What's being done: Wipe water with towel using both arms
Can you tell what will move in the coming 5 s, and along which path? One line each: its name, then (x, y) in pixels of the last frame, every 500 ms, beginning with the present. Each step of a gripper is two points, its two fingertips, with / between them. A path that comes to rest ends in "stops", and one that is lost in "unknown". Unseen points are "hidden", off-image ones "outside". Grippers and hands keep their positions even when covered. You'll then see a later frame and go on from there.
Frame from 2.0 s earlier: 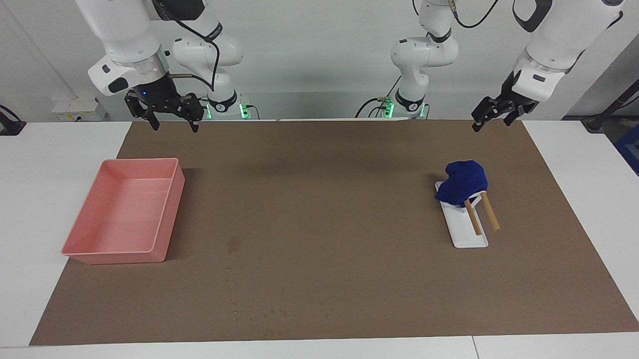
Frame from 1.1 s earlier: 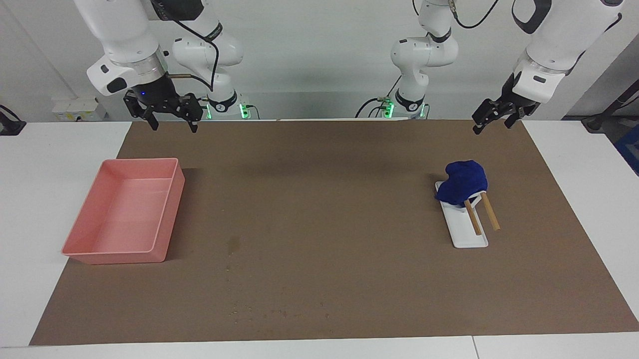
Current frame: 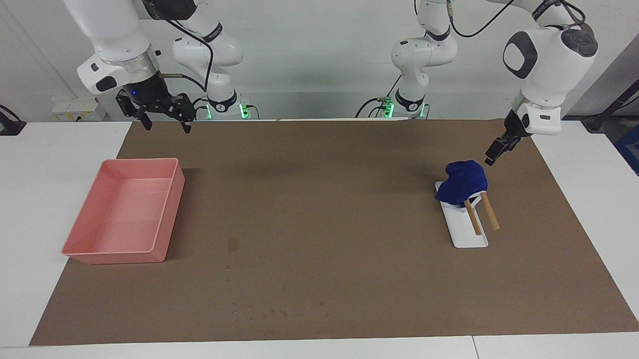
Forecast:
blue towel: (462, 182) (462, 182) (462, 182) (462, 182) (462, 183) (462, 185) (461, 185) (463, 188) (466, 185) (461, 176) (428, 169)
robot's left gripper: (490, 163)/(508, 149) (490, 176)/(490, 155) (494, 189)/(483, 167) (491, 191)/(479, 169) (490, 191)/(479, 170) (486, 188)/(480, 177) (484, 185)/(481, 180) (475, 181)/(474, 179) (474, 172)/(474, 170) (463, 152)/(463, 150) (422, 133)/(422, 131)
robot's right gripper: (151, 127)/(187, 130) (151, 127)/(187, 130) (151, 127)/(187, 130) (149, 127)/(185, 131) (149, 127)/(184, 130) (149, 127)/(184, 130) (149, 127)/(184, 130) (152, 127)/(187, 129) (156, 127)/(191, 129) (181, 127)/(211, 131) (220, 127)/(242, 135)

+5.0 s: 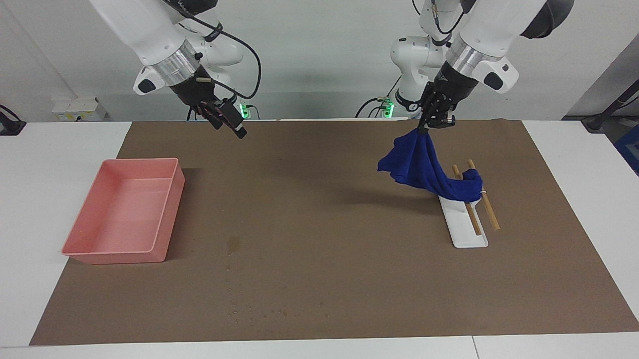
blue towel: (426, 169) (373, 172) (358, 165) (340, 152) (331, 142) (331, 141) (328, 139) (331, 139) (321, 140) (309, 156) (280, 175)
robot's left gripper: (420, 133)/(419, 131) (385, 128)/(384, 126) (359, 115)/(357, 113) (341, 92)/(339, 91) (338, 81)/(337, 79) (335, 79)/(334, 78) (334, 78)/(332, 77) (334, 78)/(332, 77) (334, 78)/(332, 76) (339, 76)/(331, 70) (395, 103)/(378, 85)
robot's right gripper: (221, 127)/(243, 135) (243, 129)/(260, 140) (251, 139)/(264, 154) (277, 164)/(287, 185) (306, 155)/(318, 177) (314, 143)/(323, 167) (338, 136)/(346, 160) (339, 148)/(342, 154) (326, 149)/(326, 151) (307, 150)/(308, 151) (278, 166)/(279, 167)

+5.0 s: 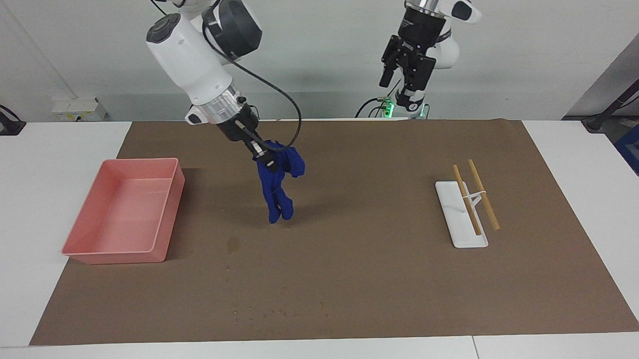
blue towel: (279, 177) (226, 212) (218, 246) (218, 267) (223, 270) (224, 257) (234, 237) (244, 225) (215, 196) (153, 174) (129, 177)
robot's left gripper: (400, 105)/(383, 88) (452, 133)/(441, 114) (456, 148)/(461, 131) (461, 130)/(482, 119) (478, 137)/(505, 127) (481, 145)/(508, 135) stops
robot's right gripper: (275, 168)/(275, 169) (229, 199)/(231, 200) (206, 252)/(207, 253) (226, 280)/(228, 280) (238, 280)/(240, 280) (241, 258)/(243, 258) (264, 227)/(265, 227) (274, 208)/(275, 208) (213, 175)/(215, 175) (135, 150)/(137, 151) (98, 150)/(100, 150)

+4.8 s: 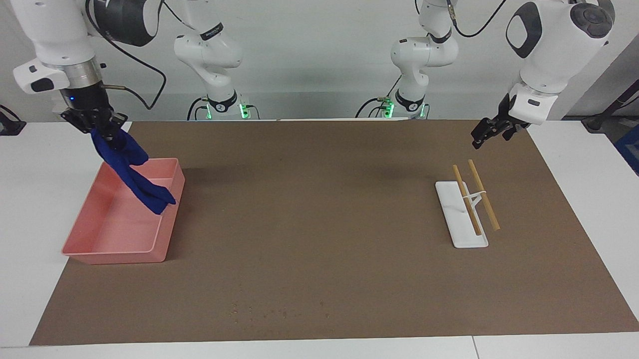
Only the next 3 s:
blue towel: (133, 172) (125, 182) (135, 196) (142, 202) stops
robot's right gripper: (106, 146)/(109, 146) (107, 163)/(109, 163) (126, 181)/(127, 182) (125, 186)/(137, 189) (124, 161)/(157, 165) (151, 138)/(187, 142) (141, 128)/(177, 133)

